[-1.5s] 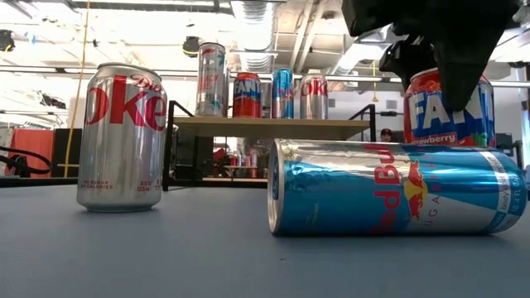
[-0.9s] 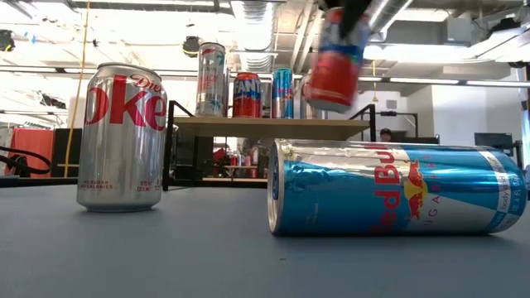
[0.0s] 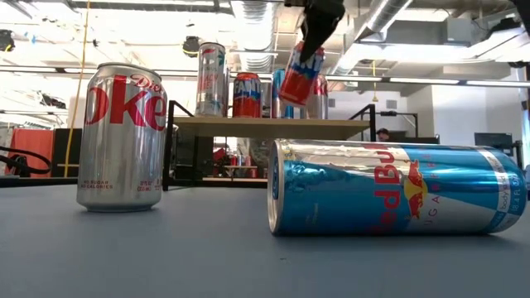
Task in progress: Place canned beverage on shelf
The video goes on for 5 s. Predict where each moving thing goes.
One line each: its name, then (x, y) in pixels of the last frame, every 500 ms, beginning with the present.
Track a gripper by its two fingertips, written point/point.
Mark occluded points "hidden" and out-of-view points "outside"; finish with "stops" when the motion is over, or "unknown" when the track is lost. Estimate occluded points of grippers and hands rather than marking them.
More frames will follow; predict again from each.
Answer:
strawberry Fanta can: (301, 74) (303, 80) (304, 85) (305, 89) (301, 89) (298, 90) (296, 90) (296, 90) (295, 90) (293, 90) (284, 90)
robot's right gripper: (302, 59)/(300, 61) (306, 68)/(303, 70) (306, 77)/(302, 78) (305, 77)/(301, 78) (303, 77)/(298, 78) (301, 69)/(298, 68) (328, 37)/(323, 44) (327, 65)/(329, 66) (312, 86)/(312, 86) (312, 93)/(312, 93) (303, 95)/(303, 95)

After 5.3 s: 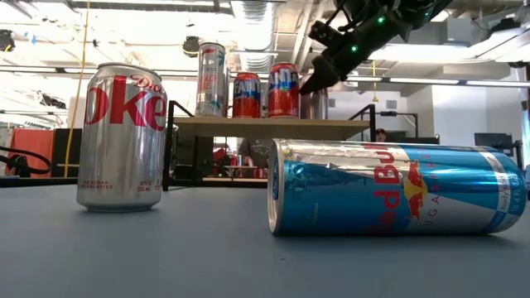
strawberry Fanta can: (283, 90) (281, 90) (274, 89) (268, 88) (265, 88) (263, 88) (259, 88) stops
robot's right gripper: (301, 92)/(301, 92) (303, 86)/(303, 86) (291, 85)/(291, 85) (286, 82)/(286, 82) (280, 74)/(280, 74) (287, 84)/(287, 84) (275, 89)/(275, 89) (280, 77)/(280, 77) (277, 80)/(277, 80) (278, 78)/(278, 78) (275, 74)/(275, 74)

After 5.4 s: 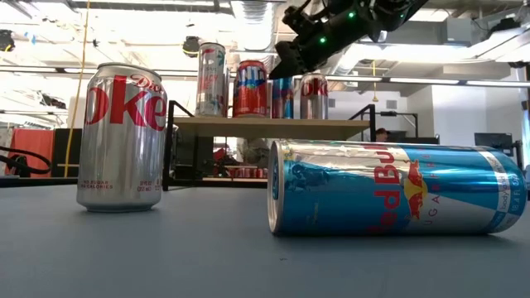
robot's right gripper: (271, 77)/(271, 77) (268, 72)/(268, 72) (268, 73)/(268, 73) (269, 73)/(269, 73) (271, 71)/(271, 71) (268, 71)/(268, 71) (270, 73)/(270, 73) (262, 44)/(264, 43) (247, 42)/(257, 41) (245, 55)/(259, 55) (245, 64)/(260, 66)

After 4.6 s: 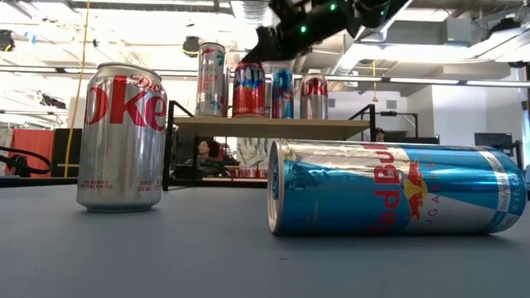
robot's right gripper: (244, 60)/(259, 60) (246, 67)/(260, 70) (248, 68)/(259, 70) (248, 71)/(256, 72) (248, 69)/(255, 71) (249, 75)/(258, 77) (256, 82)/(266, 83) (273, 81)/(282, 82) (265, 84)/(265, 84) (260, 77)/(260, 77) (260, 76)/(260, 76)

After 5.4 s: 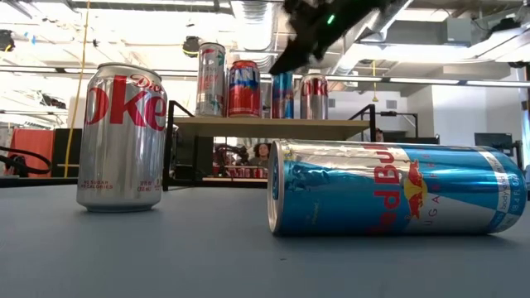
blue Red Bull can: (397, 188) (397, 188) (397, 188) (397, 188) (386, 175) (361, 141) (335, 108) (324, 30) (316, 31) (303, 42) (288, 59)
robot's right gripper: (271, 73)/(271, 73) (350, 30)/(348, 35) outside/(321, 17) outside/(292, 13) (332, 94)/(298, 113) (351, 235)/(320, 221) (290, 164)/(280, 161) outside/(277, 1) outside/(307, 8) (285, 6)/(298, 20) (276, 30)/(289, 40)

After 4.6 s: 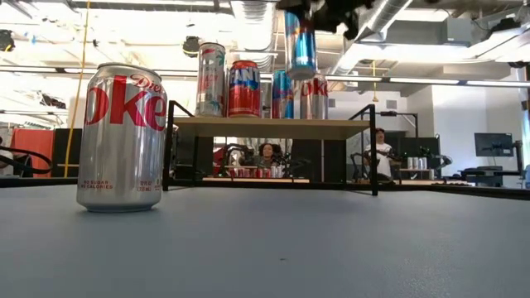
blue Red Bull can: (300, 43) (285, 63) (281, 78) (285, 79) (286, 85) stops
robot's right gripper: (284, 10)/(297, 23) (271, 31)/(283, 41) (266, 45)/(279, 52) (275, 48)/(286, 57) (274, 56)/(285, 65) (273, 62)/(286, 72) (272, 61)/(287, 72) (271, 60)/(285, 70) (265, 48)/(280, 55) (295, 5)/(308, 15) (290, 62)/(291, 63)

